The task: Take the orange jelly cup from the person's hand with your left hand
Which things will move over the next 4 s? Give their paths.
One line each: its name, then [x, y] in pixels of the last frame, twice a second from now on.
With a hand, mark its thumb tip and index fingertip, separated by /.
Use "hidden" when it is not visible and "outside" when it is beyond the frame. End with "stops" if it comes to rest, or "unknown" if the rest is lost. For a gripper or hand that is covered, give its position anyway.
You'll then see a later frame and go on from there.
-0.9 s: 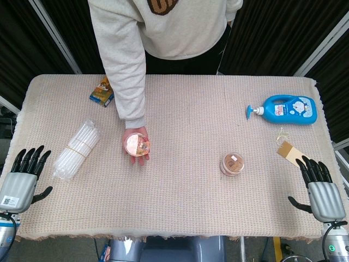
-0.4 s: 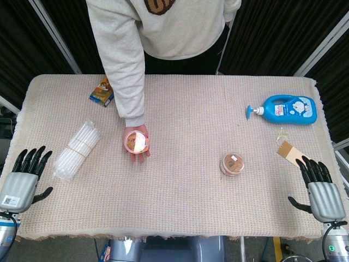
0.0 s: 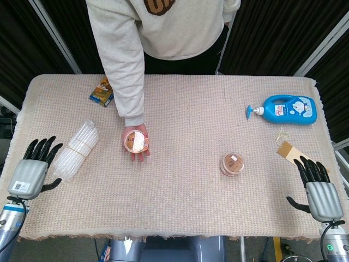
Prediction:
orange jelly cup: [136, 141] [135, 141] [136, 140] [136, 140] [135, 139] [139, 134] [105, 155] [85, 173] [86, 181]
left robot hand: [61, 180]/[62, 145] [88, 156]/[94, 123] [124, 147]/[128, 127] [134, 148]/[140, 126] [135, 149]/[140, 125] [136, 147]/[142, 118] [103, 167]/[109, 140] [83, 182]/[90, 153] [83, 187]/[89, 155]

